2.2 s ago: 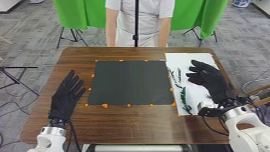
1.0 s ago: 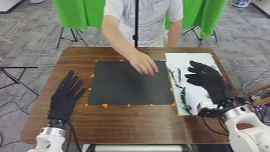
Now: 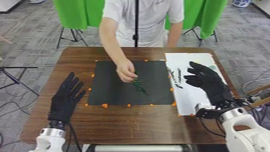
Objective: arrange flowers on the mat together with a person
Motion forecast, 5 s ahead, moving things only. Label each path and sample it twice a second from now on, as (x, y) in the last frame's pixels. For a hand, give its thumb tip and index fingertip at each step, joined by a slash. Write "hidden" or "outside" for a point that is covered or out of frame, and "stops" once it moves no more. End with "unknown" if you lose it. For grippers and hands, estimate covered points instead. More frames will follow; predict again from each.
green leafy sprig: (139, 84) (108, 82) (106, 90) stops
right robot hand: (186, 81)/(184, 76) (185, 82)/(183, 77) (184, 82)/(182, 77) (184, 83)/(182, 78) (185, 82)/(183, 77) (194, 78)/(192, 67) (217, 90)/(230, 82) (221, 98)/(238, 92) (221, 103)/(234, 96) (221, 105)/(230, 99) (222, 103)/(228, 99)
human hand: (137, 76)/(134, 79) (107, 72)/(102, 77) (106, 84)/(102, 86) (109, 86)/(100, 89) (116, 47)/(111, 51) outside outside outside outside outside outside

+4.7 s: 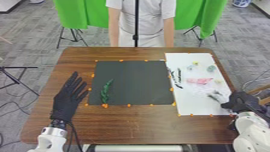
branching sprig with olive buds: (219, 100) (218, 97) (175, 75) (143, 84) (125, 94) stops
left robot hand: (88, 90)/(86, 82) (88, 90)/(86, 82) (87, 91)/(85, 84) (87, 93)/(85, 85) (89, 93)/(87, 85) (91, 92)/(90, 84) (93, 91)/(92, 84) (86, 91)/(84, 83) (79, 91)/(76, 82) (76, 92)/(73, 84) (78, 93)/(75, 86)
right robot hand: (221, 106)/(230, 100) (222, 101)/(227, 98) (182, 77)/(186, 74) (148, 86)/(150, 81) (128, 96)/(128, 91) (127, 96)/(125, 90) (127, 96)/(121, 88) (155, 81)/(151, 69) (183, 66)/(181, 49) (205, 64)/(206, 51) (208, 74)/(209, 66)

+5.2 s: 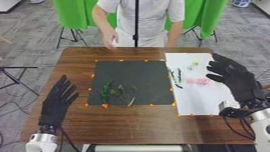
dark forked twig: (175, 78) (175, 78) (172, 81) (151, 95) (149, 94) stops
left robot hand: (78, 93)/(76, 86) (79, 94)/(77, 87) (80, 93)/(78, 86) (82, 92)/(80, 85) (83, 92)/(81, 85) (83, 93)/(81, 85) (83, 93)/(81, 86) stops
right robot hand: (206, 76)/(207, 68) (207, 77)/(207, 69) (200, 80)/(200, 73) (194, 81)/(194, 74) (192, 81)/(191, 75) (189, 81)/(187, 75) (189, 80)/(188, 72) (190, 76)/(191, 63) (190, 78)/(192, 63) (188, 84)/(190, 73) (190, 83)/(192, 76)
human hand: (117, 42)/(115, 49) (175, 69)/(170, 75) (167, 74)/(165, 78) (147, 87)/(144, 91) (141, 78)/(137, 82) (123, 50)/(119, 54) (117, 46)/(113, 49) outside outside outside outside

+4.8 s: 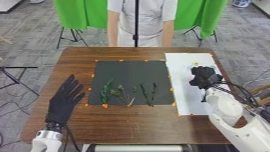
round pale pink blossom: (192, 80) (193, 81) (176, 75) (147, 74) (105, 84) (97, 90) (95, 91) stops
left robot hand: (85, 93)/(83, 85) (85, 93)/(83, 85) (75, 91)/(73, 83) (68, 88)/(67, 80) (68, 85)/(67, 77) (74, 82)/(73, 74) (78, 80)/(78, 72) (79, 80)/(78, 72) (75, 87)/(73, 78) (74, 89)/(72, 81) (75, 91)/(73, 83)
right robot hand: (190, 83)/(192, 74) (189, 84)/(191, 78) (175, 78)/(175, 72) (147, 77)/(145, 71) (106, 87)/(101, 80) (98, 92)/(92, 84) (97, 93)/(92, 84) (97, 94)/(92, 81) (111, 77)/(103, 64) (166, 70)/(159, 57) (193, 75)/(190, 66)

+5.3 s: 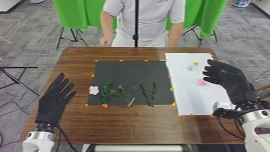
pink flower with short stem: (204, 81) (204, 81) (204, 81) (165, 74) (116, 70) (108, 77) stops
right robot hand: (203, 79)/(203, 73) (204, 79)/(203, 73) (205, 79)/(204, 73) (204, 80)/(203, 74) (203, 81)/(201, 75) (202, 81)/(201, 76) (201, 82)/(199, 77) (205, 79)/(206, 69) (213, 78)/(217, 60) (215, 82)/(221, 68) (217, 82)/(222, 72)
human hand: (110, 43)/(105, 46) (169, 65)/(170, 72) (202, 81)/(206, 83) (163, 71)/(164, 74) (113, 68)/(114, 73) (105, 69)/(100, 72) outside outside outside outside outside

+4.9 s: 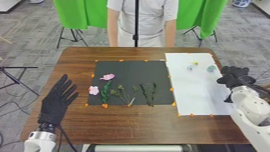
small pale yellow flower: (218, 82) (219, 81) (219, 81) (191, 72) (164, 77) (136, 82) (114, 86) (116, 88) stops
left robot hand: (78, 93)/(76, 85) (78, 92)/(77, 84) (79, 92)/(77, 84) (79, 92)/(78, 84) (81, 91)/(79, 84) (83, 91)/(81, 83) (84, 90)/(83, 83) (85, 90)/(84, 82) (83, 91)/(82, 83) (81, 92)/(80, 84) (80, 92)/(78, 84)
right robot hand: (217, 81)/(222, 71) (219, 84)/(222, 77) (218, 84)/(220, 79) (193, 75)/(192, 69) (165, 80)/(163, 73) (138, 85)/(135, 77) (116, 88)/(112, 80) (119, 87)/(113, 77) (146, 77)/(142, 65) (173, 67)/(171, 54) (194, 59)/(195, 45)

